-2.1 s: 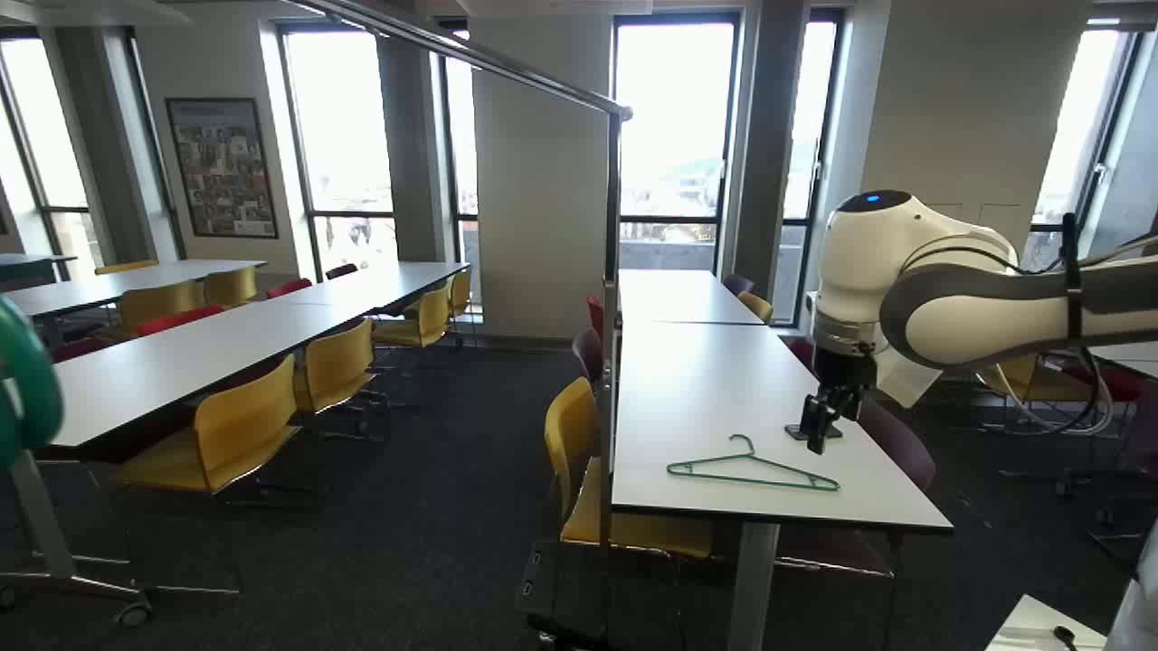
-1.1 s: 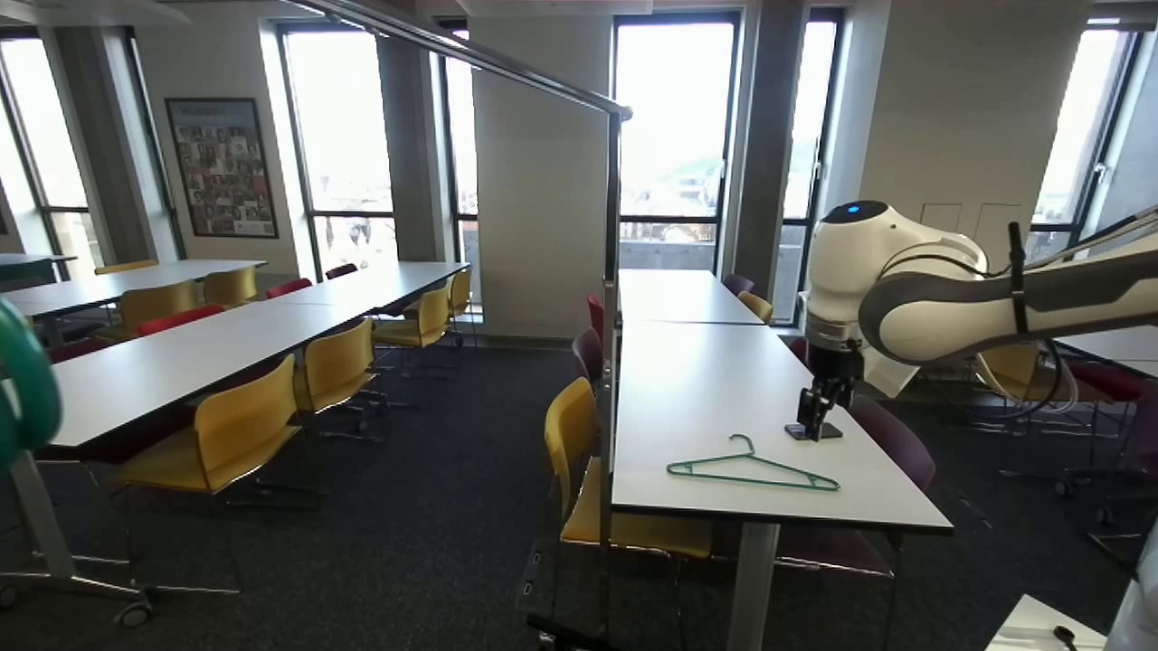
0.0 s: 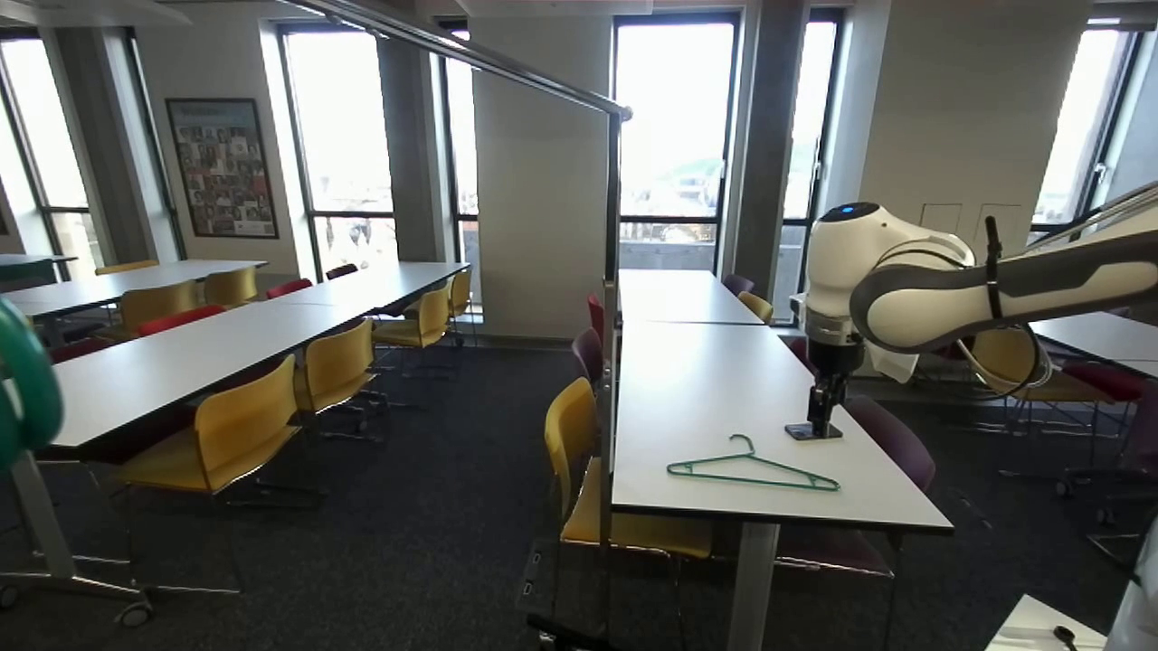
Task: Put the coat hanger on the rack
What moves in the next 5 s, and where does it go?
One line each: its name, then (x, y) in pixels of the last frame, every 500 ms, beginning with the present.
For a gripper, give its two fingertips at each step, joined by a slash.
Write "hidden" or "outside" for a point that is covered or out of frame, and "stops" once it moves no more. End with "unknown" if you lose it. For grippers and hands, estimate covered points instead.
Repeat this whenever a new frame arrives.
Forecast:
gripper: (835, 402)/(819, 434) (829, 398)/(809, 422) (811, 398)/(805, 421) (807, 401)/(800, 424) (801, 402)/(794, 423) (784, 386)/(777, 406) (762, 412)/(761, 426) (761, 413)/(759, 427) (759, 419)/(758, 433) (754, 429)/(754, 444) (751, 437)/(753, 455)

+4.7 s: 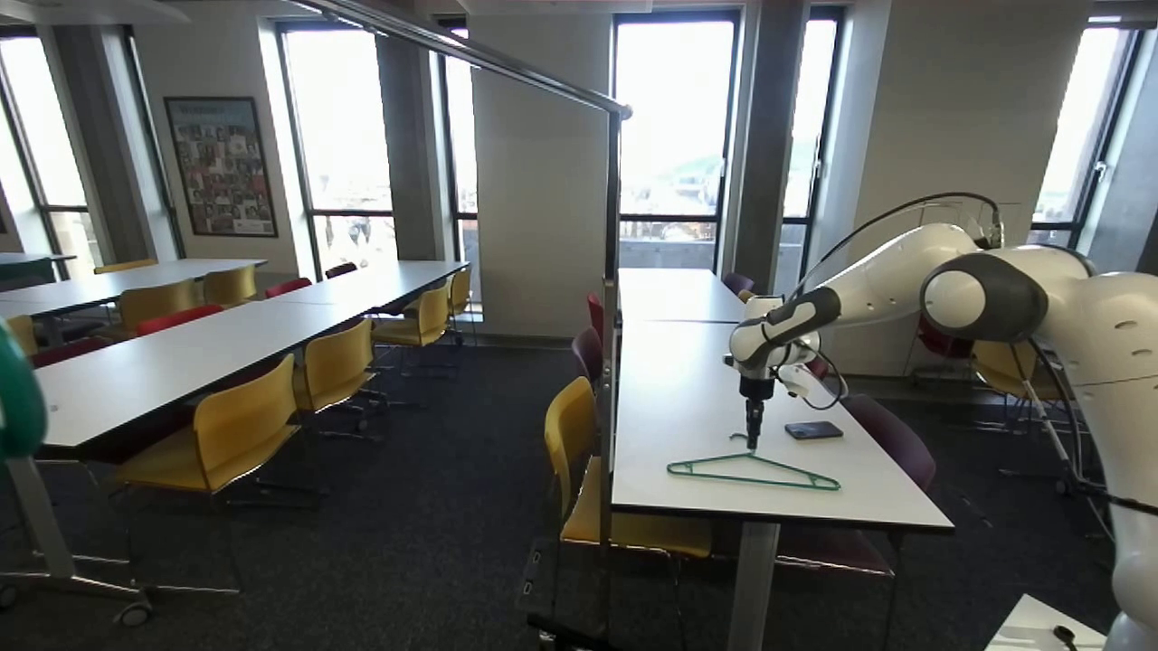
green coat hanger: (751, 468) (751, 468) (751, 468) (751, 468) (751, 468) (751, 468) (751, 468) (751, 467) (749, 458) (746, 444) (744, 430)
gripper: (752, 432)/(752, 449) (751, 443)/(754, 461) (750, 443)/(752, 461) (748, 457)/(751, 476) (744, 471)/(749, 491) (741, 470)/(745, 489) (740, 470)/(744, 489) (740, 475)/(742, 482) (741, 477)/(741, 479) (740, 469)/(740, 471) (734, 443)/(735, 445)

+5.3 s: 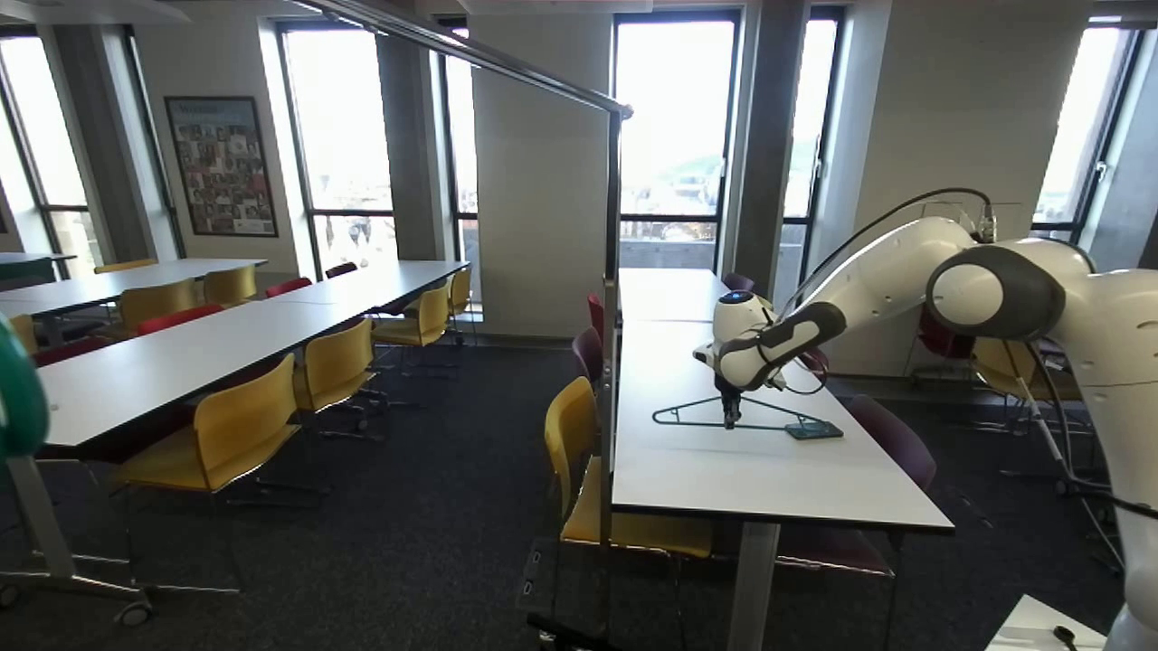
green coat hanger: (740, 412) (754, 372) (769, 338) (767, 333) (766, 328) (758, 293) (737, 233) (716, 173) (702, 110) (685, 122) (668, 134)
gripper: (729, 425)/(729, 428) (744, 386)/(745, 389) (759, 354)/(760, 357) (756, 347)/(757, 350) (756, 347)/(757, 351) (754, 318)/(755, 322) (731, 263)/(733, 267) (710, 200)/(712, 204) (708, 151)/(710, 156) (697, 156)/(700, 159) (674, 166)/(677, 169)

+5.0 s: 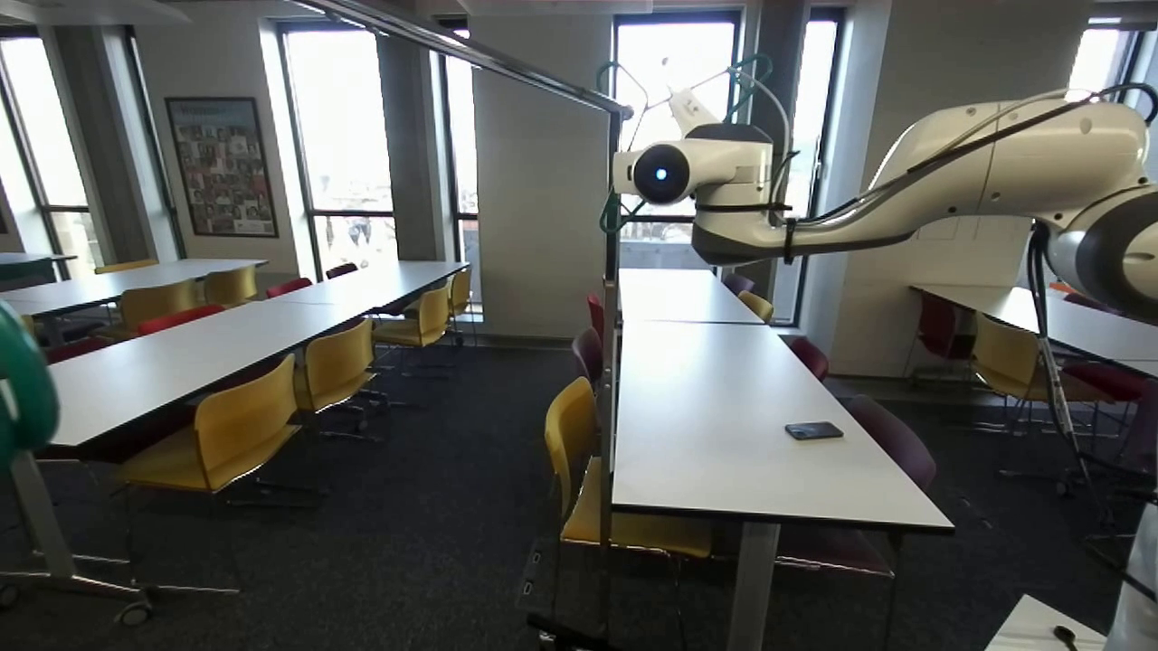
green coat hanger: (668, 134) (658, 141) (649, 149) (643, 165) (622, 181) (620, 179) (613, 177) (604, 176) (604, 174) (589, 177) (606, 175)
gripper: (674, 166)/(677, 169) (653, 177)/(656, 180) (651, 184)/(654, 187) (645, 207)/(650, 214) (623, 212)/(639, 244) (628, 200)/(641, 248) (661, 175)/(667, 225) (676, 149)/(678, 200) (656, 187)/(656, 237) (661, 276)/(663, 318) (703, 325)/(713, 358)

